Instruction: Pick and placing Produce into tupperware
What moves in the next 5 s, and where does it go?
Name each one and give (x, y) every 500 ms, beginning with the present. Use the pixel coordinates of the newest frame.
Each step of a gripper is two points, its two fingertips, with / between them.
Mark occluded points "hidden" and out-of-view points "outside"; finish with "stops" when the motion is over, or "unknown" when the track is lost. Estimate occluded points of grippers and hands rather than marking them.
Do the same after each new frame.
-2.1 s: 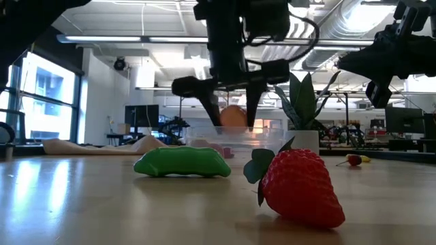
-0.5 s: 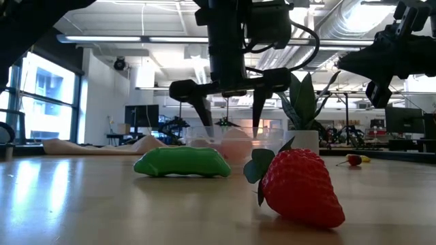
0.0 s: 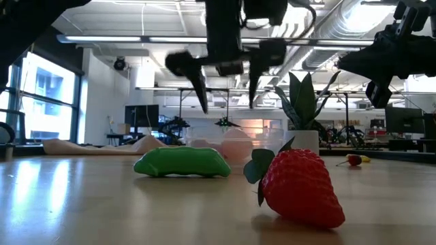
robot's left gripper: (208, 113)/(249, 109) (184, 63)/(217, 63) (94, 50)/(131, 56) outside/(57, 74) outside outside outside outside outside outside outside

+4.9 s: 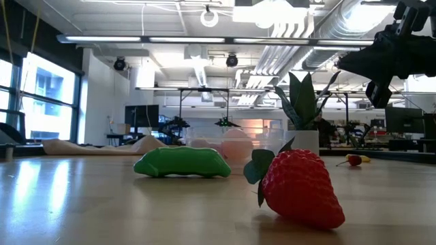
small orange slice: hidden hidden hidden (44, 82) (118, 73) (196, 77) (209, 110) (219, 131) (221, 133) hidden hidden
robot's left gripper: outside outside outside outside (141, 60)/(147, 58) (211, 81)/(215, 79) (215, 120)/(219, 120) (219, 135)/(224, 134) (221, 134)/(225, 134) (221, 134)/(225, 134) (214, 126)/(232, 125)

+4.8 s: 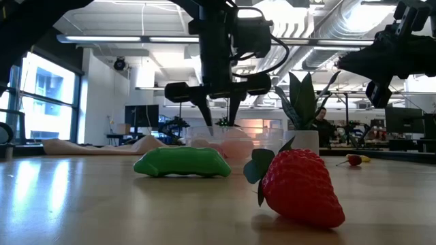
robot's left gripper: (215, 135)/(229, 134) (210, 85)/(227, 82) (186, 84)/(198, 79) (193, 82)/(202, 74) (212, 83)/(219, 77) (200, 72)/(202, 61) (191, 109)/(191, 105) (194, 138)/(195, 136) (191, 143)/(192, 142) (187, 152)/(188, 152) (183, 165)/(182, 166)

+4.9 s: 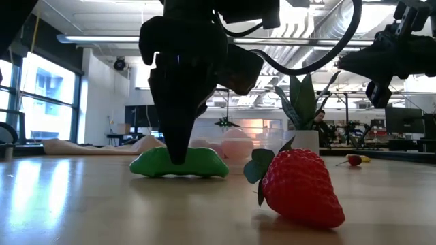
green toy pea pod: (179, 163) (183, 163) (183, 163) (184, 163) (189, 161) (211, 137) (260, 51) (248, 91) (239, 126) (240, 134) (239, 136)
robot's left gripper: (182, 165)/(182, 166) (180, 178)/(180, 179) (186, 178)/(186, 180) (188, 179)/(188, 181) (188, 179)/(188, 181) (210, 154)/(212, 153) (260, 53)/(266, 47) (243, 96)/(248, 93) (232, 134)/(236, 133) (231, 138)/(236, 137) (231, 143)/(235, 142)

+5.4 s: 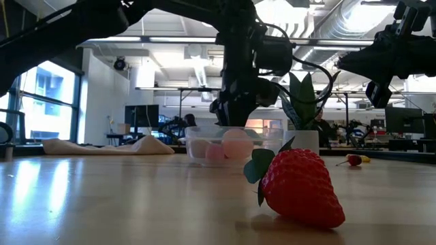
peach-colored round toy fruit: (236, 144) (245, 145) (259, 146) stops
green toy pea pod: (238, 137) (237, 141) (236, 148) stops
robot's left gripper: (231, 143)/(235, 142) (229, 143)/(235, 142) (215, 139)/(223, 138) (229, 105)/(237, 97) (277, 15)/outside (251, 72)/(251, 64) (218, 1)/outside outside outside (147, 57)/(146, 55) (144, 54)/(143, 52)

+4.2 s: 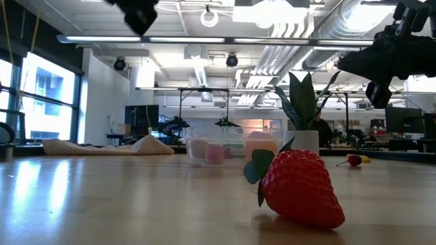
robot's left gripper: outside (147, 60)/(146, 58) (143, 54)/(142, 52) stops
robot's right gripper: (339, 64)/(338, 67) (339, 64)/(338, 67) (339, 64)/(338, 67) (339, 64)/(338, 67) (339, 64)/(338, 67) (338, 29)/(337, 33) (357, 10)/(358, 16) (369, 24)/(375, 29) (330, 26)/(337, 28) (351, 64)/(358, 66) (357, 114)/(365, 116)

